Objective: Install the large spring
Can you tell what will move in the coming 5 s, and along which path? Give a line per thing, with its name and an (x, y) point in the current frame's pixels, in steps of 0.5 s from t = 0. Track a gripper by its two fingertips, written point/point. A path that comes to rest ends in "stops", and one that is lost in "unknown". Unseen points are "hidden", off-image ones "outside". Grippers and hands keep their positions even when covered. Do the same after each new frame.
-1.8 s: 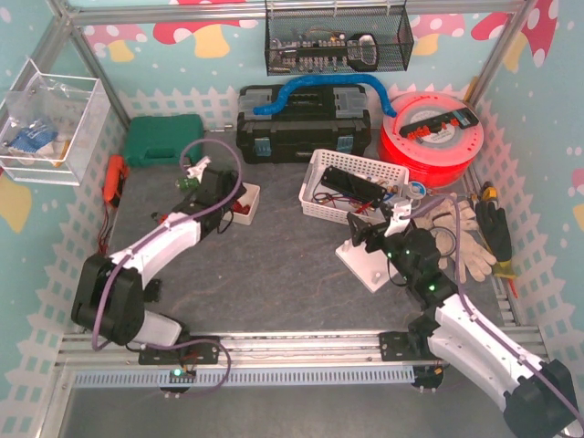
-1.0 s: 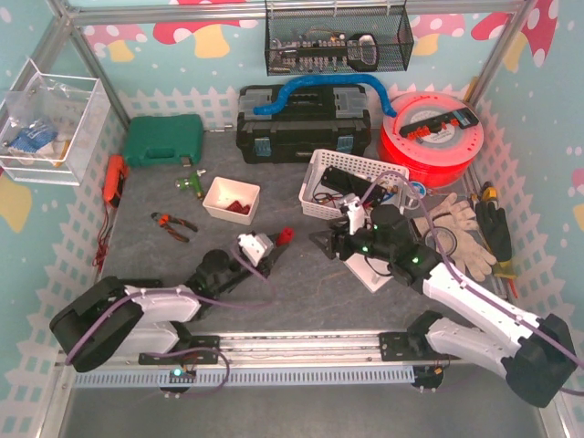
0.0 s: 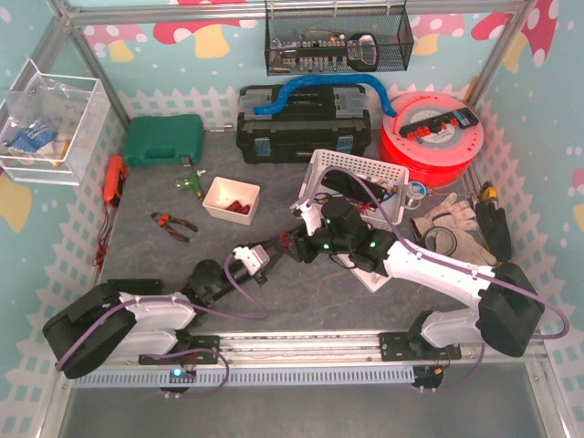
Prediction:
red coil spring: (285, 241) (320, 231) hidden hidden hidden hidden hidden (345, 246) stops
robot's left gripper: (282, 240)/(288, 249) (270, 219)/(293, 244) (236, 205)/(267, 217) (237, 208)/(267, 219) (236, 208)/(267, 218) (235, 208)/(266, 217) (234, 207)/(265, 217) (215, 196)/(247, 192) (211, 186)/(234, 169) (220, 190)/(234, 176) (239, 173)/(254, 168)
robot's right gripper: (275, 241)/(284, 232) (297, 231)/(303, 227) (341, 223)/(349, 221) (346, 230)/(354, 228) (343, 230)/(350, 229) (340, 235)/(348, 233) (334, 237)/(349, 234) (334, 210)/(366, 201) (324, 227)/(354, 215) (337, 217)/(368, 209) (347, 220)/(380, 216)

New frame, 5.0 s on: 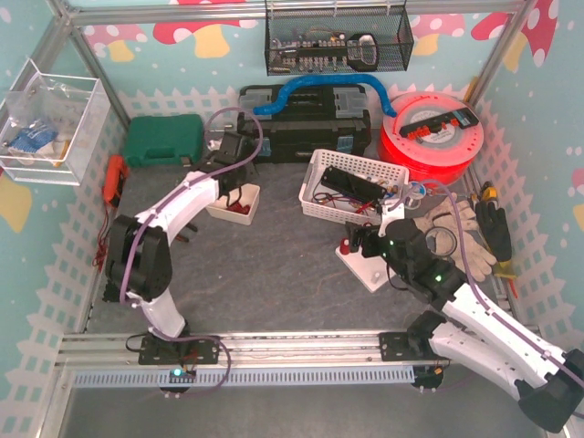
red coil spring: (234, 207) (234, 207) (234, 208) hidden (231, 211) hidden hidden (291, 229) (296, 232) (301, 236) (305, 235)
robot's left gripper: (238, 172)/(253, 165) (230, 178)/(245, 182) (231, 190)/(243, 197) (231, 200)/(240, 207) (236, 203)/(242, 207) (244, 169)/(251, 172) (282, 176)/(290, 181) (293, 218)/(299, 228) (302, 226)/(307, 236) stops
robot's right gripper: (347, 220)/(380, 216) (344, 205)/(380, 198) (342, 201)/(378, 193) (344, 204)/(380, 195) (350, 205)/(387, 197) (334, 201)/(369, 191) (304, 193)/(331, 181) (311, 212)/(331, 201) (305, 231)/(322, 222) (294, 233)/(309, 225) (295, 232)/(299, 230)

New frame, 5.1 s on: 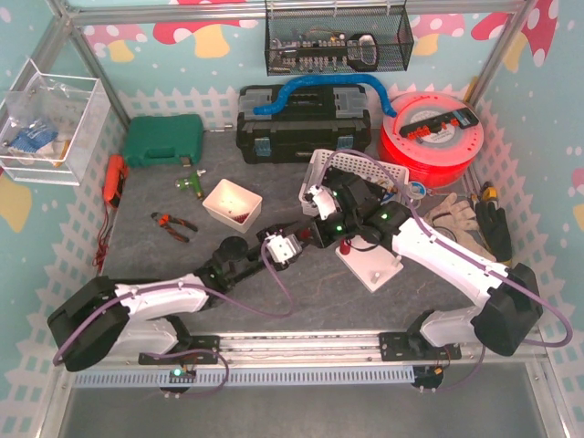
red coil spring: (306, 235) (351, 237) hidden (401, 255) (399, 257) (396, 260) stops
robot's left gripper: (302, 221)/(312, 240) (280, 210)/(307, 236) (266, 217)/(294, 242) (266, 215)/(295, 241) (266, 215)/(294, 241) (265, 214)/(293, 240) (229, 190)/(263, 198) (227, 195)/(243, 195) (236, 191)/(246, 194) (230, 186)/(243, 187) (241, 198)/(251, 198)
robot's right gripper: (296, 231)/(301, 229) (347, 225)/(354, 225) (393, 240)/(402, 243) (400, 244)/(409, 248) (397, 247)/(405, 250) (394, 249)/(403, 254) (391, 226)/(410, 233) (375, 204)/(402, 207) (368, 211)/(395, 210) (371, 201)/(398, 205) (382, 217)/(411, 222)

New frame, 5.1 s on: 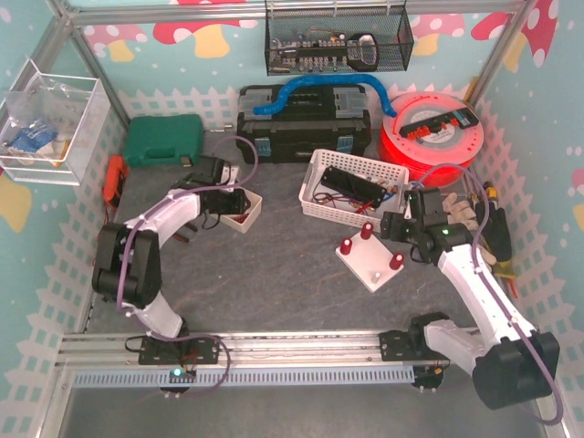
robot's left gripper: (242, 202)/(252, 202) (241, 206)/(252, 207) (241, 205)/(251, 208) (237, 196)/(246, 200) (236, 203)/(246, 212) (238, 204)/(245, 211) (230, 196)/(242, 202) (228, 203)/(243, 205) (232, 212)/(243, 213) (234, 204)/(241, 205) (242, 166)/(250, 167)
robot's right gripper: (382, 219)/(411, 223) (381, 215)/(411, 218) (383, 213)/(413, 216) (384, 213)/(415, 216) (385, 203)/(417, 205) (389, 205)/(421, 205) (388, 205)/(420, 205) (387, 203)/(419, 203) (388, 203)/(420, 204) (386, 203)/(417, 204) (374, 189)/(407, 193)

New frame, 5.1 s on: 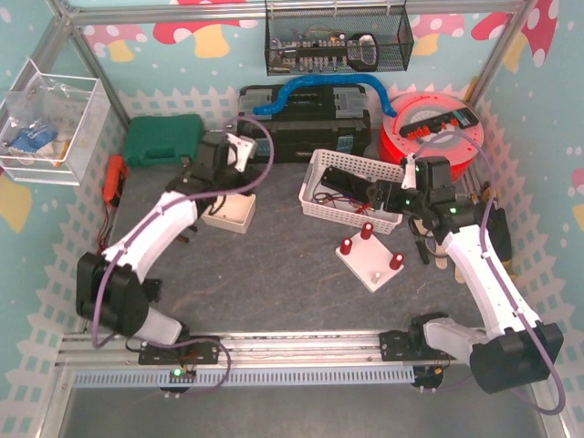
red coil spring: hidden (308, 240) (314, 243) (323, 239) (327, 238) (328, 235) (334, 236) (359, 245) (378, 262) (377, 273) (375, 274)
robot's left gripper: (254, 167)/(262, 170) (310, 232)/(315, 242) (318, 239)/(322, 249) (323, 237)/(327, 247) (326, 238)/(329, 248) (324, 236)/(328, 245) (317, 223)/(332, 257) (279, 200)/(306, 223) (253, 196)/(285, 210) stops
robot's right gripper: (369, 187)/(399, 191) (353, 218)/(368, 218) (323, 238)/(336, 235) (313, 237)/(327, 233) (313, 241)/(325, 237) (313, 239)/(319, 237) (323, 228)/(330, 226) (359, 238)/(367, 236) (376, 256)/(386, 254) (375, 266)/(384, 265) (370, 267)/(380, 266)

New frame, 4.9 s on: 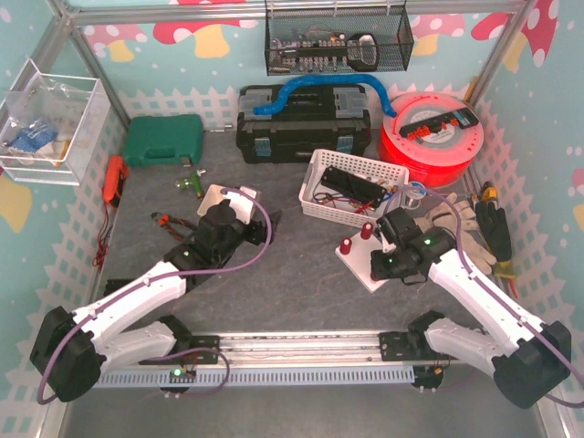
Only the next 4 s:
robot's left gripper: (251, 198)/(282, 211) (251, 200)/(282, 213) (243, 195)/(276, 206) (184, 195)/(219, 195) (181, 203)/(215, 205) (188, 193)/(221, 198) (191, 191)/(224, 197) (188, 195)/(221, 201) (184, 192)/(216, 195)
robot's right gripper: (372, 266)/(381, 265) (365, 267)/(379, 267) (356, 199)/(388, 201) (404, 188)/(441, 194) (408, 204)/(444, 206) (402, 197)/(437, 196) (395, 201)/(428, 198) (398, 197)/(432, 196) (398, 196)/(432, 196)

